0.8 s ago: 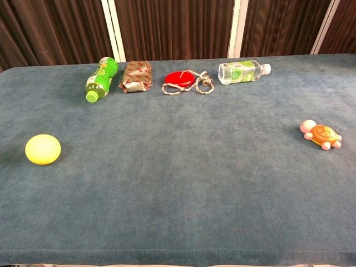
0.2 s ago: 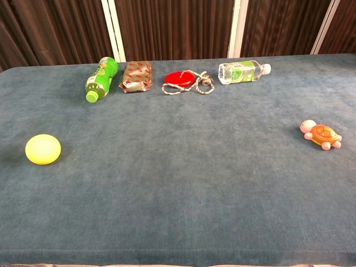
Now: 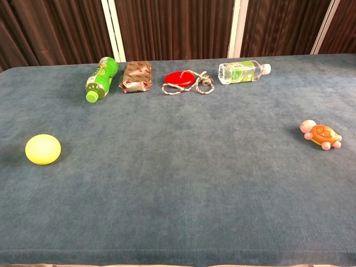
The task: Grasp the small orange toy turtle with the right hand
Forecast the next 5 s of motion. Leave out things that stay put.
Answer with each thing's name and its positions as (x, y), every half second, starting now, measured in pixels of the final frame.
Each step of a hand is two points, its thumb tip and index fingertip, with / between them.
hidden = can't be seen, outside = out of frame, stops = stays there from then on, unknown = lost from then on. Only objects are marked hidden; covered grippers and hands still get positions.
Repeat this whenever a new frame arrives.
small orange toy turtle: (321, 135) (321, 135) (321, 135) (328, 138) (339, 141) (346, 143) (348, 145) (350, 146) (355, 148) (355, 132) (351, 131)
right robot hand: outside (339, 137)/(323, 106) (326, 147)/(319, 121) (320, 151)/(326, 132) (326, 151)/(340, 136) (341, 139)/(348, 115) (355, 129)/(348, 93) (355, 158)/(339, 125) (355, 166)/(355, 140) outside outside

